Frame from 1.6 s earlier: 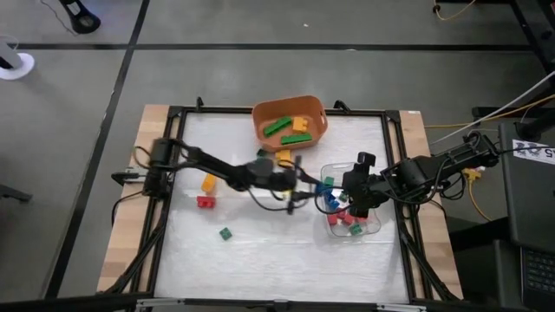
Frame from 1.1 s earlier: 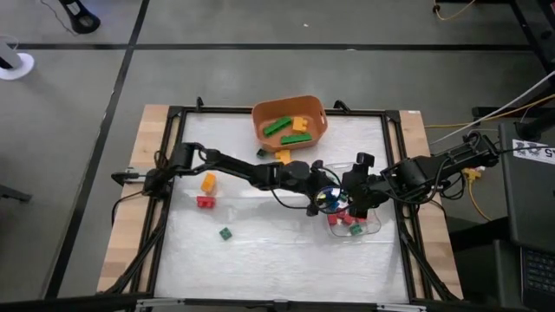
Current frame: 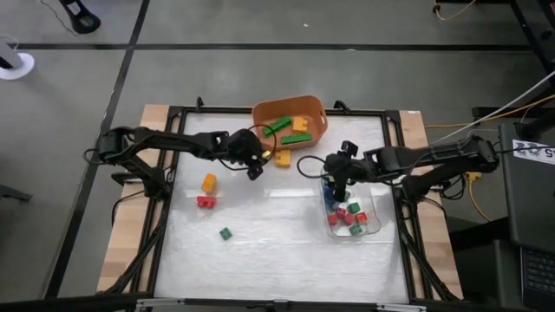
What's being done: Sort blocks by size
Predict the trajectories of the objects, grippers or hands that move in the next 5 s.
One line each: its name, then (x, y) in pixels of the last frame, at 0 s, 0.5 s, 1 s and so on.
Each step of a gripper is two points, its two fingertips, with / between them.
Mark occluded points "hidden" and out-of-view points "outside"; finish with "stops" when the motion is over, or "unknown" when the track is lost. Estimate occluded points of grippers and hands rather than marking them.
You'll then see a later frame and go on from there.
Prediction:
green cube: hidden hidden hidden hidden hidden (297, 182) (332, 187) hidden (327, 182) stops
robot's left gripper: (259, 154)/(263, 163) (255, 149)/(262, 157) (260, 153)/(267, 160) (257, 150)/(263, 157) (265, 163)/(267, 165) (300, 183)/(301, 187) (331, 183)/(333, 191) (306, 163)/(308, 172) (280, 154)/(283, 160) (291, 139)/(295, 145) (278, 151)/(280, 158)
robot's right gripper: (323, 178)/(327, 165) (323, 176)/(327, 162) (323, 176)/(327, 162) (323, 176)/(327, 162) (324, 180)/(328, 166) (325, 179)/(329, 165) (325, 174)/(329, 160) (317, 179)/(322, 166) (303, 169)/(309, 158) (301, 168)/(308, 157) (299, 171)/(304, 160)

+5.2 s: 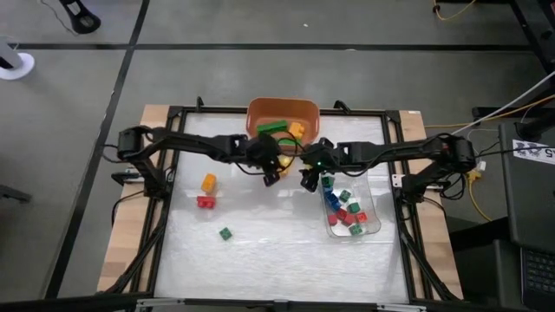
wide yellow brick: (282, 166) hidden hidden hidden (265, 172) (264, 172) (263, 172) (259, 167) (260, 165) (266, 170) (274, 171)
robot's left gripper: (278, 160)/(281, 167) (291, 165)/(294, 172) (282, 166)/(284, 173) (273, 170)/(274, 177) (267, 173)/(268, 180) (267, 174)/(268, 181) (264, 173)/(266, 180) (258, 169)/(259, 175) (257, 165)/(258, 166) (278, 178)/(278, 178) (288, 143)/(288, 143)
robot's right gripper: (299, 170)/(305, 159) (305, 172)/(309, 160) (307, 173)/(312, 161) (309, 173)/(313, 161) (309, 172)/(314, 160) (310, 171)/(314, 159) (310, 171)/(314, 159) (319, 166)/(324, 154) (349, 155)/(354, 142) (353, 163)/(358, 152) (348, 172)/(351, 160)

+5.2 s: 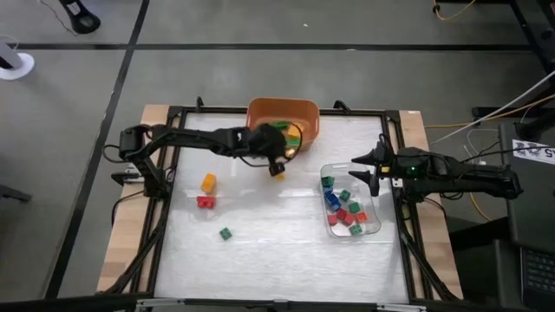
wide yellow brick: (277, 172) (270, 178) (266, 182) (268, 182) (270, 179) (275, 157) (280, 135) (284, 119) (280, 125) (277, 132) (277, 132)
robot's left gripper: (285, 150)/(286, 150) (274, 171)/(274, 180) (268, 171)/(268, 184) (268, 172)/(268, 185) (268, 174)/(268, 186) (269, 176)/(268, 184) (287, 163)/(286, 171) (282, 115)/(285, 126) (251, 131)/(255, 144) (214, 166)/(223, 176) (206, 176)/(215, 185)

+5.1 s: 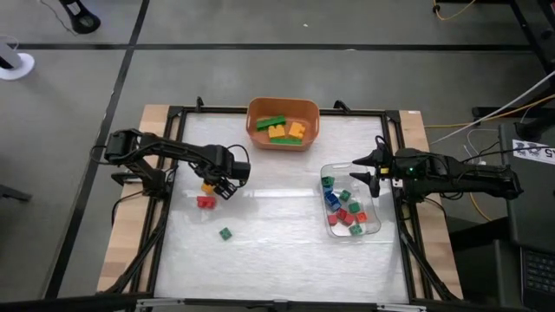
yellow brick: (208, 185) (209, 186) (216, 188) hidden hidden hidden (261, 132) stops
red brick: (206, 202) (206, 202) (206, 202) (206, 202) (206, 202) (206, 202) (206, 202) (206, 203) (209, 205) (232, 192) (247, 166)
robot's left gripper: (206, 177)/(215, 186) (203, 179)/(213, 188) (217, 182)/(222, 188) (249, 181)/(253, 186) (283, 126)/(286, 132) (271, 118)/(277, 127) (213, 176)/(216, 187) (206, 191)/(207, 202) (209, 195)/(209, 206) (226, 200)/(226, 203) (262, 162)/(262, 163)

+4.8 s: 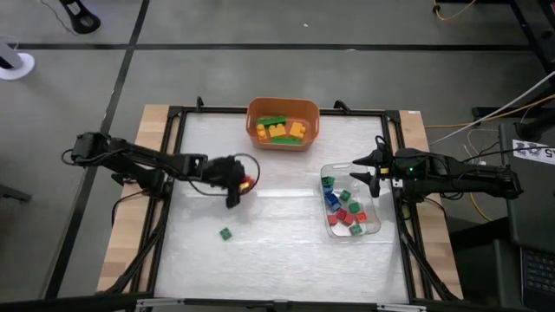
red brick: (246, 183) (248, 140) (254, 123) (262, 137) stops
green cube: (225, 234) (225, 234) (225, 234) (225, 234) (225, 234) (225, 234) (225, 233) (238, 226) (252, 218) (269, 193) (271, 188)
robot's left gripper: (249, 187)/(249, 187) (258, 122)/(258, 122) (255, 119)/(258, 124) (261, 131)/(263, 136) (241, 213)/(239, 219) (233, 216)/(229, 226) (229, 225)/(222, 236) (230, 229)/(224, 237) (256, 217)/(254, 224) (273, 190)/(272, 196) (274, 188)/(273, 194)
robot's right gripper: (349, 174)/(352, 162) (349, 174)/(352, 162) (349, 174)/(352, 162) (349, 174)/(352, 162) (349, 174)/(352, 162) (347, 167)/(349, 156) (347, 164)/(349, 153) (347, 164)/(349, 153) (332, 167)/(334, 154) (304, 176)/(304, 161) (283, 189)/(280, 174)

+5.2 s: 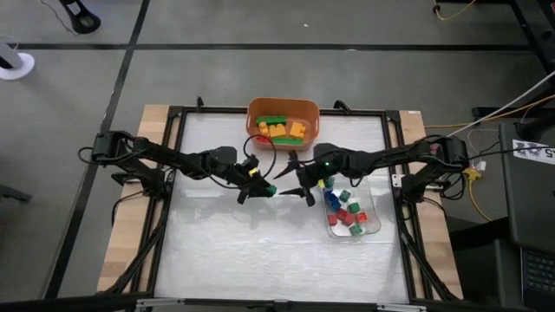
robot's right gripper: (279, 192)/(274, 178) (277, 200)/(270, 186) (274, 199)/(268, 185) (271, 198)/(267, 188) (271, 196)/(268, 191) (271, 196)/(268, 191) (270, 197)/(267, 190) (270, 200)/(267, 191) (272, 201)/(269, 195) stops

